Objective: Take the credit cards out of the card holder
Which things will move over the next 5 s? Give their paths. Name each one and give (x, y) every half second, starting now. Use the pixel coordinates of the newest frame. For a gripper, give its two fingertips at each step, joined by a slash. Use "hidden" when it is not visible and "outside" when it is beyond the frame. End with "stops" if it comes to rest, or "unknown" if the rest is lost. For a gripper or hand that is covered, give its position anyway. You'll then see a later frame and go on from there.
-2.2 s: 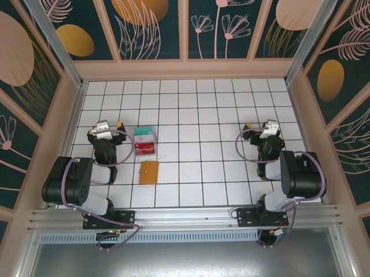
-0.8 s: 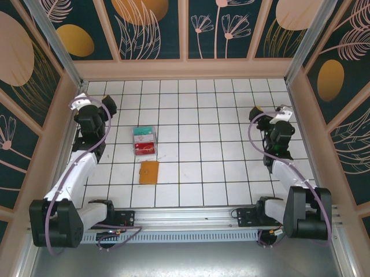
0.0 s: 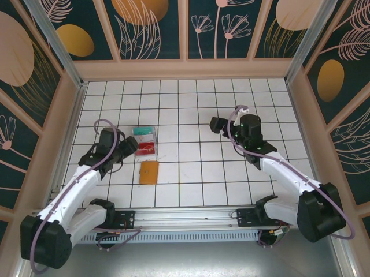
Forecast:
orange card holder: (149, 173) (149, 173) (149, 173) (154, 171) (164, 167) (174, 161) (174, 163) (175, 163) (177, 164) (178, 165) (181, 166)
robot's left gripper: (124, 148)/(134, 142) (142, 167)/(150, 166) (144, 169)/(151, 169) (148, 169)/(148, 169) (161, 162)/(162, 161) (171, 158)/(171, 157) (171, 159)/(172, 159) (163, 161)/(164, 161) (165, 162)/(166, 162) (170, 156)/(171, 156) (163, 162)/(163, 162)
robot's right gripper: (214, 117)/(231, 119) (199, 128)/(216, 126) (190, 137)/(206, 133) (191, 137)/(207, 134) (192, 141)/(207, 140) (185, 153)/(193, 154) (176, 155)/(182, 157) (181, 155)/(181, 155) (181, 156)/(188, 157) (173, 157)/(182, 156) (187, 157)/(190, 156)

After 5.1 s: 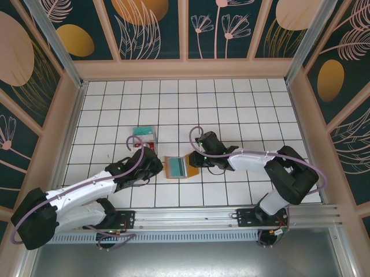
teal credit card: (176, 167) (179, 170) (179, 170) (180, 170) (180, 170) (180, 170) (180, 170) (180, 170) (182, 169) (185, 169) (190, 169)
robot's left gripper: (161, 164)/(162, 164) (158, 166)/(166, 163) (169, 155)/(174, 153) (172, 167)/(173, 166) (170, 170)/(171, 170) (170, 170)/(171, 169) (173, 170)/(173, 170) stops
robot's right gripper: (189, 158)/(192, 158) (193, 162)/(194, 162) (193, 162)/(194, 162) (193, 162)/(197, 162) (189, 148)/(194, 148) (184, 163)/(187, 163) (185, 167)/(188, 167) (184, 168)/(186, 168) (186, 167)/(186, 167) (191, 166)/(191, 166) (196, 167)/(196, 167)

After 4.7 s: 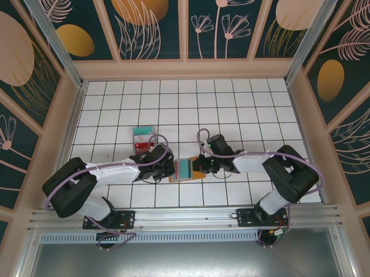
teal credit card: (185, 169) (194, 169) (199, 166) (198, 150) (191, 141) (188, 137) (188, 137) (188, 137) (187, 137) (183, 133) (163, 127)
robot's left gripper: (174, 170)/(174, 170) (174, 170)/(174, 170) (172, 170)/(173, 170) (167, 155)/(178, 150) (175, 141)/(180, 137) (179, 138)/(181, 136) (178, 137)/(180, 135) (179, 138)/(182, 135) (182, 136)/(183, 135) (180, 131)/(181, 131) (160, 129)/(160, 129)
robot's right gripper: (191, 166)/(191, 166) (199, 167)/(199, 167) (203, 164)/(203, 164) (203, 147)/(203, 147) (196, 135)/(196, 135) (195, 136)/(195, 136) (195, 135)/(195, 135) (195, 135)/(195, 135) (193, 136)/(193, 136) (192, 138)/(197, 138) (195, 136)/(203, 135)

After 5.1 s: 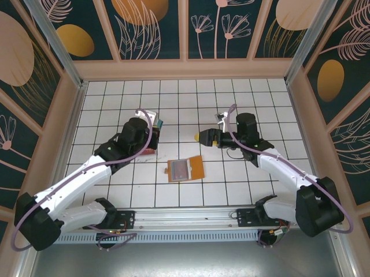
teal credit card: (158, 125) hidden hidden hidden hidden hidden (143, 131) stops
robot's left gripper: (157, 128)/(157, 128) (146, 130)/(147, 130) (148, 132)/(148, 133) (148, 131)/(148, 132) (148, 133)/(148, 133) (143, 126)/(146, 135) (131, 101)/(149, 114) (129, 104)/(147, 105) (151, 138)/(161, 136) (174, 162)/(180, 161) (173, 167)/(178, 165)
robot's right gripper: (195, 136)/(204, 135) (197, 136)/(206, 134) (197, 136)/(207, 134) (197, 136)/(207, 134) (197, 136)/(207, 134) (197, 136)/(207, 134) (193, 139)/(205, 138) (194, 154)/(200, 154) (199, 167)/(202, 167) (199, 168)/(199, 168) (200, 169)/(200, 169)

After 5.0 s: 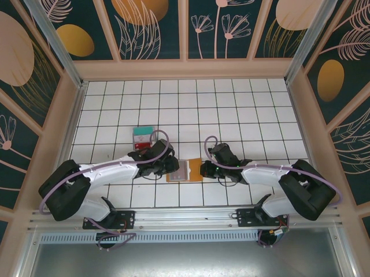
red credit card: (179, 170) (180, 170) (180, 170) (180, 170) (181, 170) (181, 170) (181, 170) (181, 170) (181, 170) (183, 170) (189, 166)
robot's left gripper: (173, 167)/(178, 165) (174, 170)/(179, 169) (178, 170)/(185, 169) (182, 169)/(191, 167) (191, 166)/(198, 165) (178, 165)/(180, 164) (175, 169)/(175, 169) stops
robot's right gripper: (200, 169)/(200, 169) (200, 169)/(200, 169) (199, 169)/(199, 169) (199, 169)/(199, 169) (199, 168)/(201, 168) (199, 159)/(201, 159) (190, 165)/(190, 165) (187, 167)/(188, 167) (185, 168)/(186, 168) (186, 168)/(186, 168) (193, 168)/(193, 168)

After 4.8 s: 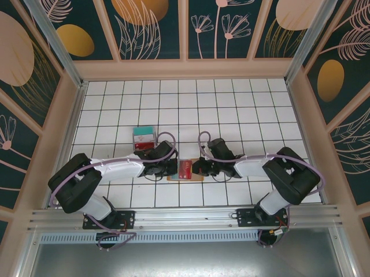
red credit card: (186, 170) (194, 160) (198, 151) (194, 147) (191, 146) (181, 144) hidden hidden hidden hidden hidden
robot's left gripper: (176, 170)/(176, 170) (176, 169)/(176, 169) (180, 150)/(188, 147) (189, 146)/(192, 144) (189, 142)/(190, 142) (182, 140)/(182, 140) (157, 138)/(157, 139) (148, 149)/(148, 150) (148, 147)/(148, 148) stops
robot's right gripper: (190, 168)/(190, 168) (200, 163)/(200, 163) (204, 149)/(204, 149) (199, 146)/(199, 146) (199, 146)/(199, 146) (197, 146)/(206, 147) stops

